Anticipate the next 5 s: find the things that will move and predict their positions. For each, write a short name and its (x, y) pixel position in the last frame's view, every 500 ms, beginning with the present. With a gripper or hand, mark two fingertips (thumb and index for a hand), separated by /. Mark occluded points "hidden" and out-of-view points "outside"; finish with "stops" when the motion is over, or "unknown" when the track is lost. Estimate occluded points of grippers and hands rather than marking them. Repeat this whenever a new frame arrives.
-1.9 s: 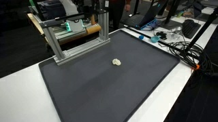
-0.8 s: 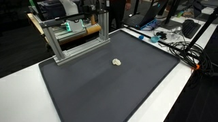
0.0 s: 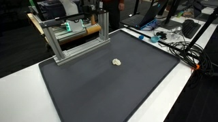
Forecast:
gripper: (89, 2)/outside (87, 2)/outside (86, 3)/(99, 2) (85, 4)/(98, 3) (84, 6)/(97, 5) (85, 5)/(98, 4) (85, 5)/(98, 4) (85, 7)/(97, 6) (87, 7)/(96, 6) stops

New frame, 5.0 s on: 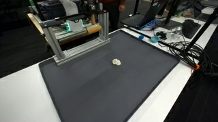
wooden dough roller: (94, 26) (94, 25) (94, 25) (98, 23) (106, 27) (112, 34) (114, 43) (116, 53) (117, 57) stops
human hand: (119, 10)/(121, 12) (120, 10)/(121, 12) (120, 9)/(122, 12) (121, 8)/(123, 11) (123, 9)/(125, 12) (130, 13)/(132, 14) outside outside outside outside outside
gripper: (88, 8)/(95, 7) (87, 8)/(94, 7) (88, 8)/(93, 7) (91, 4)/(97, 3) outside (112, 15)/(118, 15) (114, 17)/(120, 17) (115, 36)/(121, 34) (116, 42)/(121, 40) (116, 43)/(121, 41) (114, 45)/(119, 42)

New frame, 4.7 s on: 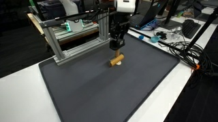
wooden dough roller: (116, 58) (116, 58) (118, 57) (119, 53) (118, 50) (117, 56) (113, 56) (109, 53) (113, 52) (116, 53) (116, 56)
gripper: (115, 44)/(120, 41) (114, 45)/(119, 42) (115, 45)/(120, 42) (118, 34)/(123, 32) (116, 32)/(121, 30) (115, 41)/(120, 39) (113, 42)/(118, 40) (110, 42)/(115, 40) (115, 35)/(120, 33) (115, 40)/(120, 38) (118, 44)/(123, 41)

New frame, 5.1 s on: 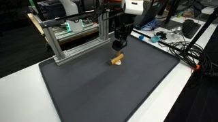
wooden dough roller: (117, 57) (118, 58) (120, 60) (123, 61) (122, 60) (119, 58) (114, 58) (107, 54) (113, 52) (115, 55) (116, 57)
gripper: (119, 44)/(123, 42) (120, 46)/(125, 43) (121, 47)/(126, 44) (124, 50)/(128, 47) (125, 41)/(131, 39) (119, 45)/(124, 43) (115, 46)/(120, 43) (108, 45)/(114, 43) (115, 39)/(120, 37) (117, 41)/(122, 39) (116, 45)/(121, 43)

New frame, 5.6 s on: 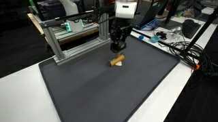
wooden dough roller: (117, 59) (118, 60) (119, 61) (119, 59) (119, 57) (114, 54) (109, 50) (106, 43) (111, 33) (114, 35) (113, 38)
gripper: (116, 47)/(122, 44) (118, 48)/(123, 45) (118, 48)/(124, 46) (120, 48)/(126, 45) (118, 42)/(124, 40) (113, 45)/(119, 43) (107, 43)/(113, 41) (106, 31)/(111, 28) (116, 12)/(118, 9) (121, 15)/(121, 13) (126, 18)/(125, 16)

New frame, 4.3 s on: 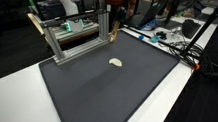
wooden dough roller: (114, 34) (113, 37) (113, 40) (112, 43) (115, 48) (118, 53) (118, 55) (117, 57) (114, 59) (110, 61) (111, 61)
gripper: (120, 14)/(121, 12) (125, 17)/(124, 15) (127, 17)/(123, 15) (120, 22)/(115, 19) (123, 29)/(118, 26) (127, 37)/(121, 34) (126, 42)/(121, 39) (126, 42)/(121, 39) (124, 44)/(119, 41) (120, 48)/(116, 44) (121, 47)/(116, 44)

